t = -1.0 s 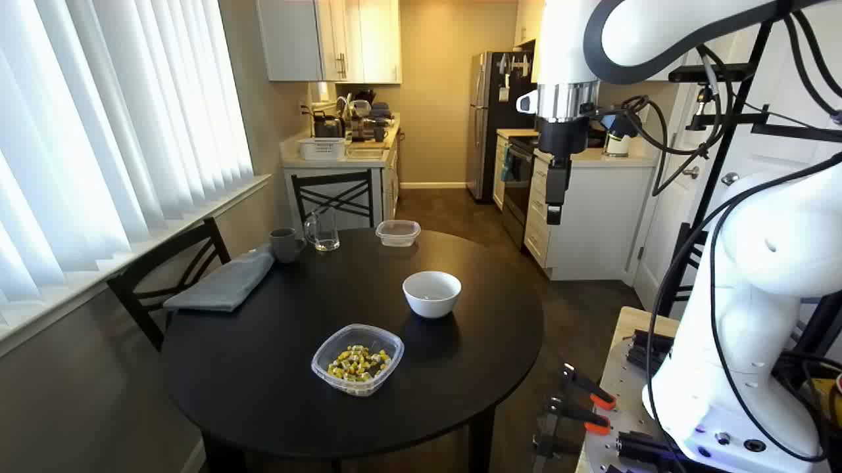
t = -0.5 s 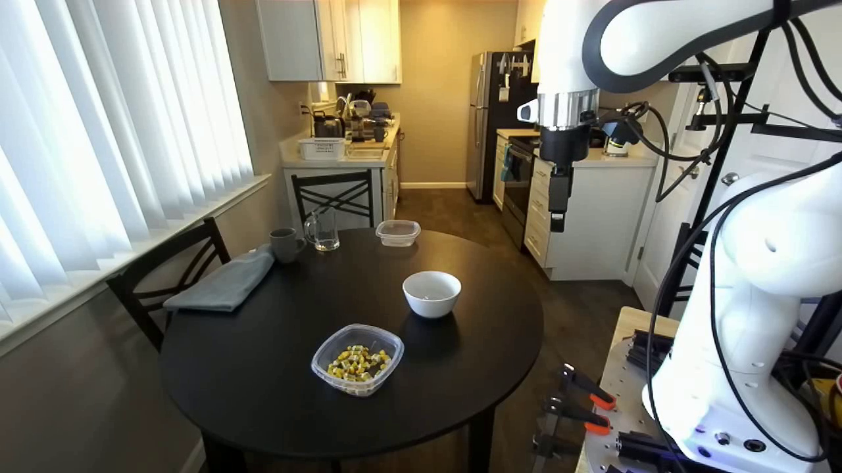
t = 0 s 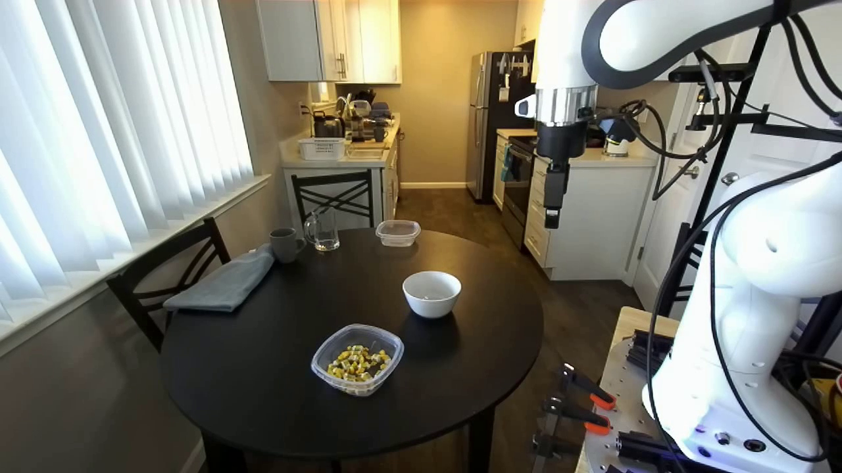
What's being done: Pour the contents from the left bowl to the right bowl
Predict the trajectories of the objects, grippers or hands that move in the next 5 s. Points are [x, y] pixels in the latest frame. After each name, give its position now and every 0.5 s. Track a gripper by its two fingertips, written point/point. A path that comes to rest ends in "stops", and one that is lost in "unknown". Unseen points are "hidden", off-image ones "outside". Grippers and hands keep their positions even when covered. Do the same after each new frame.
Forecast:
clear plastic bowl of candies: [358, 360] [358, 360] [358, 360] [358, 360] [358, 360] [358, 360] [358, 360] [358, 357] [353, 351] [351, 342] [353, 321]
gripper: [556, 208]/[551, 226] [473, 211]/[458, 232] [441, 259]/[420, 279] [411, 306]/[391, 329] [385, 311]/[364, 333] [378, 298]/[356, 317] [377, 312]/[357, 331] [373, 323]/[364, 332] [369, 328]/[366, 331] [364, 318]/[363, 319] [368, 294]/[366, 295]

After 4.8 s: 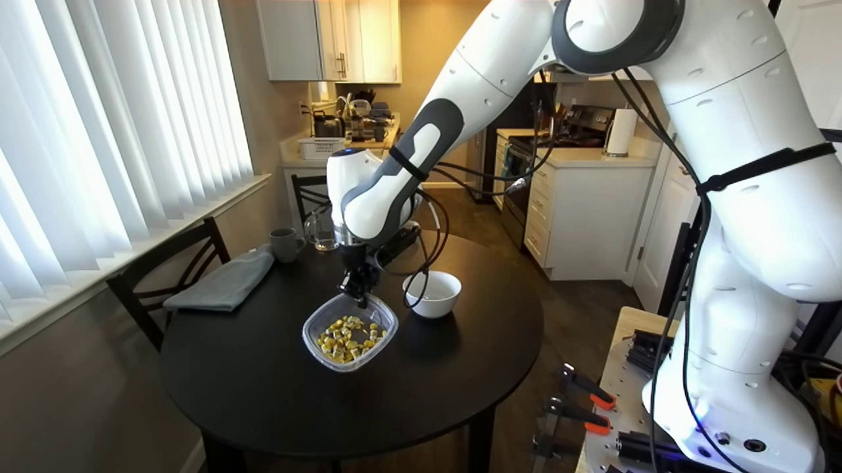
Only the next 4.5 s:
clear plastic bowl of candies: [350, 332] [359, 305] [386, 278] [418, 257] [429, 247] [441, 242] [455, 238] [468, 235] stops
gripper: [365, 307]/[363, 308] [374, 276]/[373, 277] [408, 251]/[407, 252] [440, 225]/[438, 226] [451, 221]/[449, 222] [461, 216]/[459, 217] [477, 212]/[476, 213] [488, 206]/[487, 207] [489, 201]/[487, 202] [482, 199]/[481, 200]

